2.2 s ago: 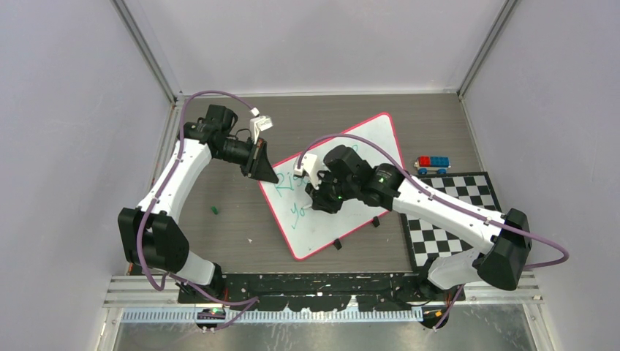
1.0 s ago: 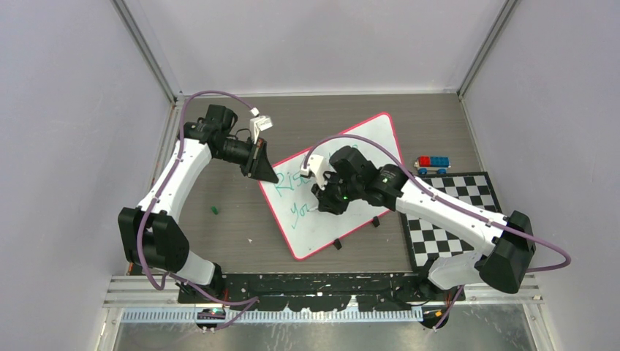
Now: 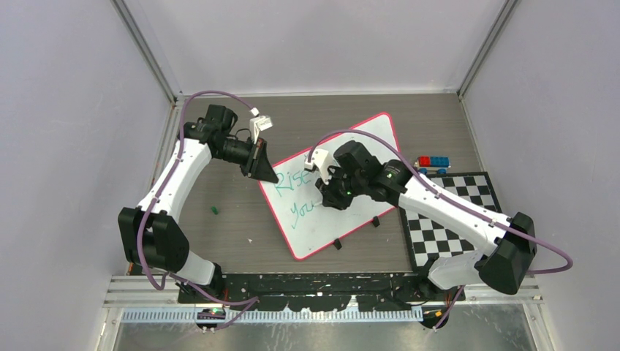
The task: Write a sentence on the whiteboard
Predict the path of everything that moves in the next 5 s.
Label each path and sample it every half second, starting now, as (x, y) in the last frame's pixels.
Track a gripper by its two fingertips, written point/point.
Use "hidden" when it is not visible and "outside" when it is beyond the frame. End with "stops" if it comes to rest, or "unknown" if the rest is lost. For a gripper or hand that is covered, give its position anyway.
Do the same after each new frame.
white marker: (322, 203) (327, 206) (325, 196) (327, 197) (328, 204) (330, 196) (335, 192) (337, 191) (337, 189) (339, 198) (342, 199)
robot's right gripper: (325, 202)/(327, 199) (331, 207)/(333, 204) (328, 197)/(330, 193) (331, 199)/(333, 195) (332, 204)/(334, 201) (334, 196)/(335, 193) (340, 192)/(342, 189) (345, 194)/(347, 191) (341, 189)/(343, 187) (343, 197)/(345, 194) (348, 201)/(349, 199)

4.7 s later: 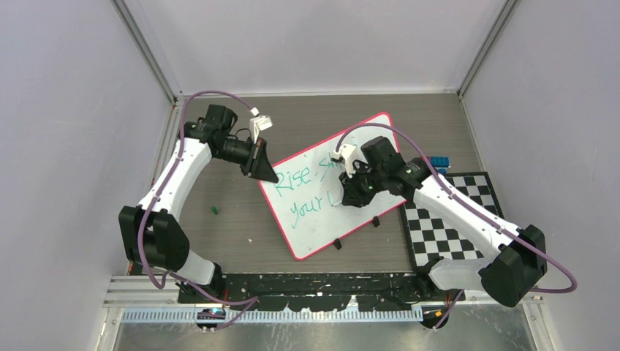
white marker: (340, 203) (343, 197) (342, 195) (345, 199) (345, 195) (344, 191) (347, 192) (349, 192) stops
robot's right gripper: (345, 202)/(347, 199) (346, 196)/(348, 193) (347, 193)/(349, 191) (348, 196)/(350, 193) (351, 198)/(353, 195) (347, 191)/(349, 189) (350, 191)/(352, 188) (353, 192)/(355, 190) (352, 192)/(354, 190) (351, 196)/(353, 194) (354, 197)/(356, 194)

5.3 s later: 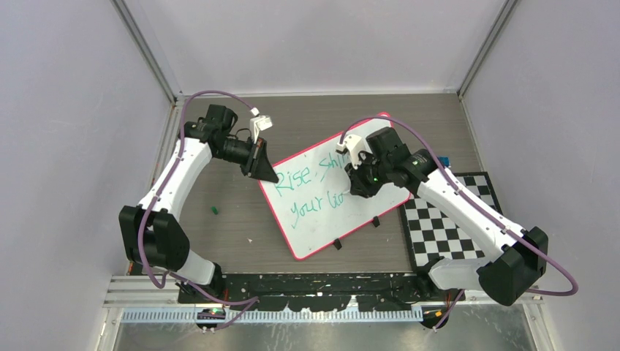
white marker: (350, 191) (353, 205) (348, 206) (351, 192) (352, 184) (353, 190) (354, 195) (354, 189) (356, 195) (360, 186) (362, 179)
robot's right gripper: (353, 191)/(355, 189) (356, 205)/(358, 203) (349, 206)/(351, 204) (356, 193)/(358, 190) (354, 183)/(356, 180) (355, 189)/(358, 187) (357, 195)/(359, 193) (356, 185)/(358, 183) (360, 197)/(362, 194) (360, 189)/(362, 186) (364, 179)/(367, 176)

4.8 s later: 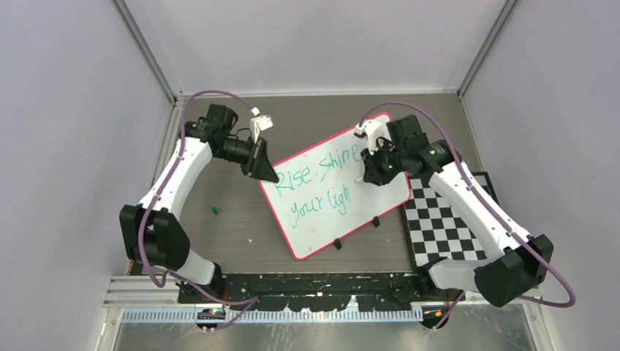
white marker: (363, 178) (360, 179) (361, 186) (363, 192) (361, 185) (357, 186) (361, 185) (366, 184) (370, 186) (370, 186) (359, 176)
robot's right gripper: (365, 179)/(367, 177) (362, 180)/(364, 178) (362, 185)/(364, 183) (368, 193)/(371, 191) (363, 187)/(365, 184) (359, 187)/(361, 185) (364, 185)/(367, 183) (368, 186)/(370, 183) (373, 185)/(375, 183) (373, 187)/(375, 184) (364, 176)/(366, 173)

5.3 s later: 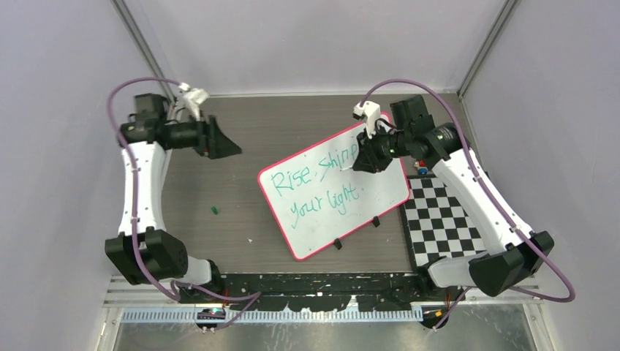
white marker: (351, 168) (351, 157) (350, 159) (347, 156) (341, 144) (327, 139) (307, 143) (299, 139) (298, 140) (296, 143) (294, 144)
green marker cap: (214, 209) (214, 209) hidden hidden hidden (238, 137) (266, 146) (274, 150) stops
robot's left gripper: (233, 144)/(243, 149) (203, 194)/(217, 198) (207, 203)/(218, 209) (213, 207)/(219, 211) (214, 183)/(216, 184) (241, 125)/(243, 126) (270, 142)/(270, 143) (271, 148)/(270, 149) stops
robot's right gripper: (355, 167)/(357, 165) (353, 158)/(356, 156) (352, 159)/(355, 157) (352, 160)/(355, 158) (349, 145)/(351, 144) (331, 132)/(333, 131) (309, 143)/(309, 143) (307, 138)/(307, 138) (306, 140)/(306, 140) (305, 142)/(305, 142) (302, 145)/(302, 145)

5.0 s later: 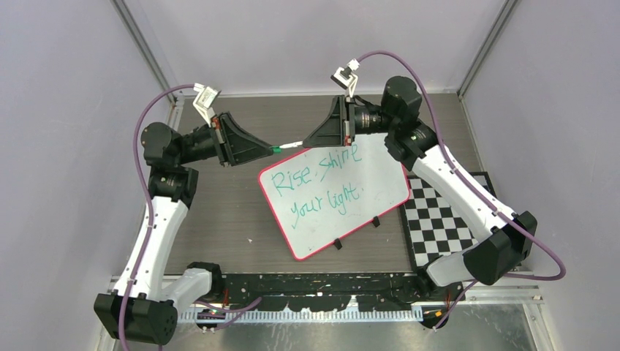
white marker: (294, 144) (293, 144) (297, 138) (302, 133) (299, 138) (298, 139) (296, 141) (294, 144) (293, 145) (289, 147) (231, 144)
green marker cap: (276, 149) (277, 149) (276, 147) (274, 142) (274, 141) (275, 142) (277, 143) (281, 146) (280, 147) (275, 150) (220, 149)
robot's left gripper: (272, 147)/(272, 148) (274, 147)/(273, 148) (273, 145)/(273, 146) (269, 139)/(269, 140) (269, 138)/(269, 138) (271, 140)/(271, 140) (272, 141)/(272, 142) (279, 145)/(278, 146) (279, 147)/(279, 148) (276, 149)/(276, 149) (205, 132)/(207, 132)
robot's right gripper: (303, 145)/(302, 145) (300, 145)/(300, 145) (301, 142)/(301, 142) (311, 133)/(311, 133) (307, 138)/(307, 138) (306, 139)/(306, 139) (304, 141)/(304, 141) (295, 147)/(295, 147) (291, 149)/(291, 149) (300, 140)/(303, 140) (380, 117)/(384, 121)

